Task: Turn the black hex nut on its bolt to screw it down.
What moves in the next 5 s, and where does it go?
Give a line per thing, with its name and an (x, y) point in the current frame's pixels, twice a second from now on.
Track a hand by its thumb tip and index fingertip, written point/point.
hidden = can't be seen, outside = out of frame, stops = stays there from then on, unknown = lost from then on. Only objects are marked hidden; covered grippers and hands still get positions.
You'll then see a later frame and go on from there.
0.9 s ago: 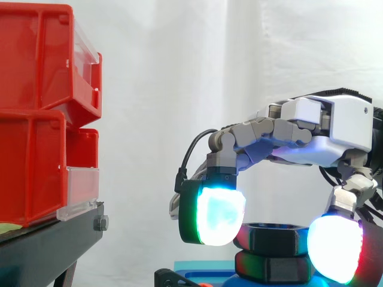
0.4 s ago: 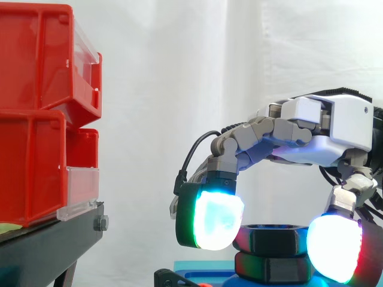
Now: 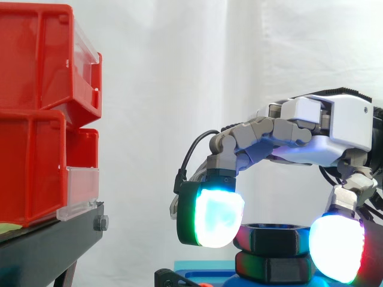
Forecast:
five-fingered robot hand: (328, 267)/(219, 236) (314, 182)/(202, 163) (355, 135)/(247, 132) (378, 97)/(299, 85) (382, 92)/(306, 98) (382, 95)/(303, 126) (382, 87)/(301, 123) (382, 72)/(301, 122) (382, 70)/(301, 123) (382, 72)/(302, 124) (382, 73)/(302, 126)

